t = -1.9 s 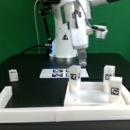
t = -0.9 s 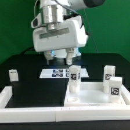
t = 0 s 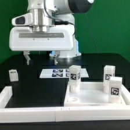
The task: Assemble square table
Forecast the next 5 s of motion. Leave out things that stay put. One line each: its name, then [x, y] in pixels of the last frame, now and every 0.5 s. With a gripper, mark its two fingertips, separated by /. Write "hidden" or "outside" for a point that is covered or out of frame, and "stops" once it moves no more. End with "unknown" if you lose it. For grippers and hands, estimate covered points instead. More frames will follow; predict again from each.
white table leg: [14, 75] [14, 75] [14, 75] [14, 75] [14, 75] [14, 75] [14, 75] [14, 75] [16, 75] [16, 75] [23, 69]
gripper: [31, 66]/[51, 66] [10, 70]/[28, 69] [9, 71]/[28, 70] [10, 76]/[27, 72] [10, 75]/[27, 71] [3, 77]/[20, 72] [1, 76]/[18, 72] [8, 75]/[25, 73] [12, 75]/[21, 74] [13, 75]/[20, 74] [19, 68]/[27, 68]

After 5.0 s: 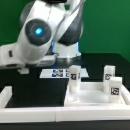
white table leg: [23, 69] [24, 60] [36, 58] [47, 51] [56, 56] [77, 57] [70, 60] [62, 64] [76, 72] [64, 74] [75, 80]
gripper: [19, 68]/[27, 68] [19, 59]/[28, 59] [33, 55]/[42, 54] [42, 45]/[52, 45] [52, 49]/[62, 49] [72, 47]/[83, 47] [63, 50]/[74, 50] [55, 54]/[66, 53] [71, 62]/[82, 61] [56, 63]/[67, 62] [69, 69]/[80, 68]

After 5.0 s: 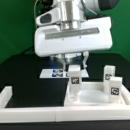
white table leg: [75, 80] [76, 80] [80, 74] [76, 78] [73, 83] [75, 87] [75, 88] [75, 88] [75, 88] [76, 88] [77, 88]
gripper: [69, 69]/[80, 68] [72, 71]/[82, 71] [76, 62]/[87, 62] [71, 68]/[81, 68] [68, 72]/[79, 73] [72, 77]/[82, 77] [68, 78]/[87, 79] [66, 78]/[90, 79] [66, 78]/[90, 79] [63, 78]/[87, 78] [73, 77]/[98, 77]

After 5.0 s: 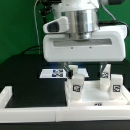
white table leg: [77, 88] [77, 88] [77, 88] [78, 89] [73, 89] [75, 90] [75, 90] [75, 90] [75, 90] [76, 90] [79, 90]
white square tabletop with legs: [94, 92] [94, 92] [94, 92] [93, 93] [92, 93] [93, 94] [93, 94] [93, 94] [93, 94] [95, 94] [98, 94]
gripper: [73, 77]/[98, 77] [70, 79]/[94, 79] [71, 81]/[91, 82] [75, 81]/[85, 82] [70, 81]/[74, 84] [75, 82]/[75, 86] [74, 80]/[87, 86] [66, 83]/[87, 86] [67, 85]/[83, 87] [71, 85]/[79, 87] [77, 85]/[77, 88]

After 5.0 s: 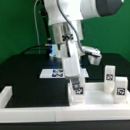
gripper: [77, 85]/[77, 88] [78, 84]/[76, 90] [73, 83]/[86, 88] [68, 87]/[90, 88] [73, 87]/[82, 88] [75, 86]/[79, 90] [79, 86]/[77, 90] [77, 84]/[88, 90] [71, 86]/[90, 90] [76, 87]/[84, 89] [79, 86]/[80, 90]

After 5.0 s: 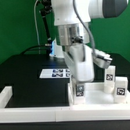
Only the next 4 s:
gripper: [79, 86]/[80, 90] [83, 87]/[78, 91] [80, 83]/[81, 91] [74, 85]/[87, 91] [71, 87]/[87, 91] [75, 88]/[80, 91] [77, 87]/[76, 91] [79, 86]/[74, 91] [86, 80]/[77, 88]

